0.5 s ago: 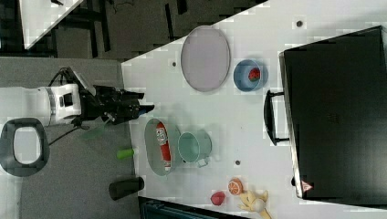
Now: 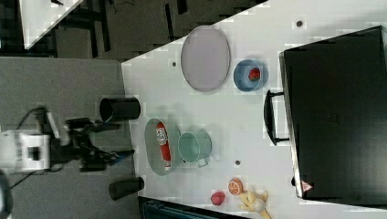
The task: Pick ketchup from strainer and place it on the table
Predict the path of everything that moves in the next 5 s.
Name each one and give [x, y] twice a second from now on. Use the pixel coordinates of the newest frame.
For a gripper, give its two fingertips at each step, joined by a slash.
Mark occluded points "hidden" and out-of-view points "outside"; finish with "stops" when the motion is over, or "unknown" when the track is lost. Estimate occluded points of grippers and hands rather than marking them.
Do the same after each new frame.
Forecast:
red ketchup bottle: [164, 145] [164, 145] [164, 145] [164, 145] [164, 145] [164, 145] [163, 145] [163, 145] [159, 145] [148, 131] [137, 117]
black robot gripper: [120, 126]/[134, 152] [112, 135]/[124, 152] [104, 144]/[115, 153] [118, 148]/[128, 152] [139, 150]/[147, 151] [153, 150]/[161, 149] [156, 146]/[164, 146] [160, 143]/[167, 142] [158, 142]/[165, 142] [146, 128]/[154, 129] [135, 114]/[143, 115]

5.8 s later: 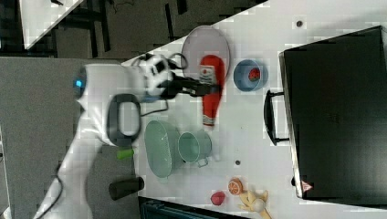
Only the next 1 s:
red ketchup bottle: [211, 87] [218, 102] [224, 117]
black robot gripper: [212, 88]/[220, 89] [220, 102]/[227, 103] [227, 116]/[234, 117]

